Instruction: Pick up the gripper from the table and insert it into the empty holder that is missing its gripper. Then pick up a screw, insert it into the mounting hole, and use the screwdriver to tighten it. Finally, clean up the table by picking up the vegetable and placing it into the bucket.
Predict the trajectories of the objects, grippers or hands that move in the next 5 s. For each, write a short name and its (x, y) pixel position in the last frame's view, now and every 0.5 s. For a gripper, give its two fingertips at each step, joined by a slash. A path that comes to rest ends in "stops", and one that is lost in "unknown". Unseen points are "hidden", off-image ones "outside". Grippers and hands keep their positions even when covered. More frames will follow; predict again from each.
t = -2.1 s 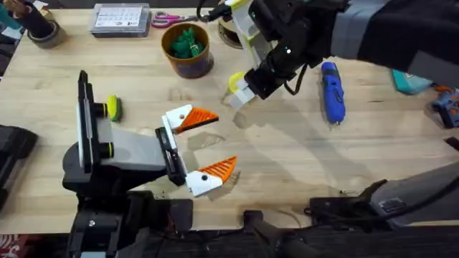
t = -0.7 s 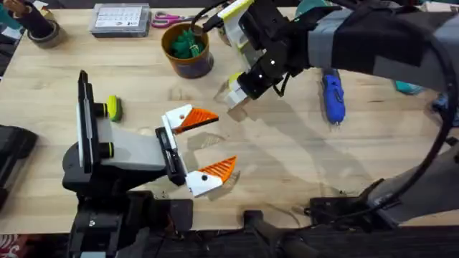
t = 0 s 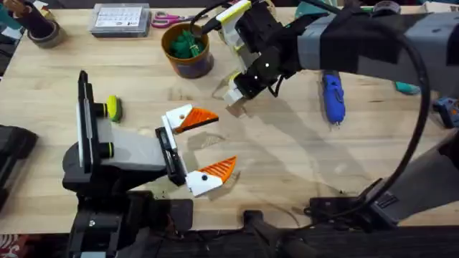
small black screw: hidden hidden hidden hidden hidden hidden (241, 59) (240, 30) (232, 30) hidden hidden
right gripper: (234, 99)/(250, 75) (236, 95)/(247, 80) (238, 93)/(245, 82) (239, 90)/(243, 85) (240, 89)/(242, 86) (240, 84)/(242, 81) (240, 56)/(242, 53) (238, 26)/(240, 23) (226, 31)/(228, 28) (207, 55)/(209, 51) (188, 79)/(190, 75)

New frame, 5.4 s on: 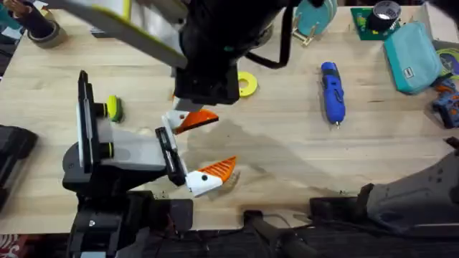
right gripper: (173, 98)/(174, 94) (171, 101)/(173, 96) (170, 103)/(171, 99) (168, 106)/(170, 102) (168, 110)/(170, 106) (168, 114)/(169, 110) (167, 114)/(169, 110) (169, 114)/(170, 110) (172, 115)/(174, 110) stops

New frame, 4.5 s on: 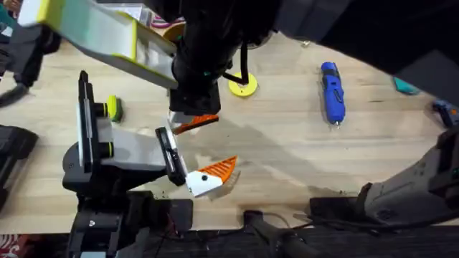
right gripper: (173, 115)/(174, 110) (173, 115)/(174, 110) (174, 115)/(175, 111) (174, 116)/(176, 112) (174, 116)/(176, 112) (174, 117)/(176, 112) (174, 118)/(176, 112) (174, 122)/(176, 108) (173, 125)/(177, 105) (177, 145)/(181, 83) (194, 119)/(200, 64)

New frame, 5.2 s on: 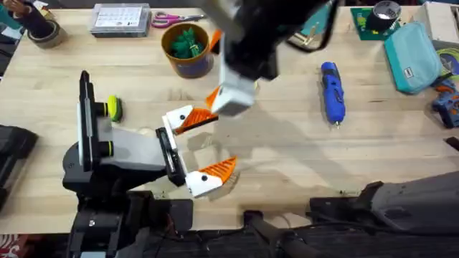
small black screw: (182, 118) (182, 118) (182, 118) (182, 118) (182, 118) (183, 119) (189, 136) stops
left gripper: (218, 118)/(237, 157) (218, 118)/(237, 156) (218, 118)/(237, 156) (218, 118)/(237, 156) (218, 118)/(237, 156) (219, 119)/(236, 155) (227, 133)/(227, 135) stops
right gripper: (206, 102)/(212, 52) (241, 102)/(239, 53) (260, 123)/(247, 75) (268, 119)/(255, 75) (270, 117)/(257, 74) (270, 117)/(257, 76) (268, 115)/(257, 75) (266, 70)/(277, 46) (293, 33)/(321, 22) (309, 47)/(342, 43) (318, 69)/(352, 70)

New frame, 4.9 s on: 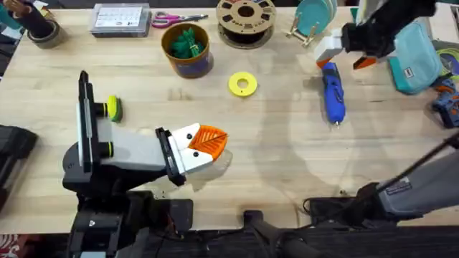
blue electric screwdriver: (333, 93) (333, 93) (333, 93) (333, 93) (332, 93) (342, 63) hidden hidden hidden hidden (195, 1)
right gripper: (319, 67)/(354, 69) (314, 74)/(346, 75) (314, 81)/(344, 82) (314, 87)/(343, 88) (321, 87)/(341, 87) (333, 55)/(353, 57) outside outside outside outside outside

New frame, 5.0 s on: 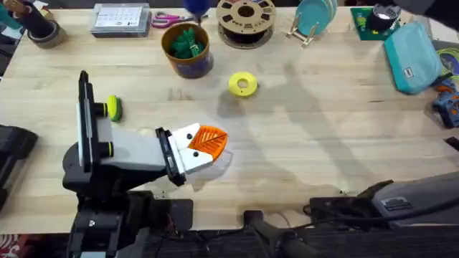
blue electric screwdriver: (195, 1) (187, 4) (190, 11) (186, 15) (181, 19) (172, 24) (160, 34) (157, 43) (153, 52) (153, 60) (153, 70)
right gripper: outside outside outside outside outside (157, 2)/(152, 0) (142, 16)/(127, 0) (146, 46)/(129, 11) (146, 70)/(136, 23) (148, 80)/(139, 34) (151, 90)/(142, 46)

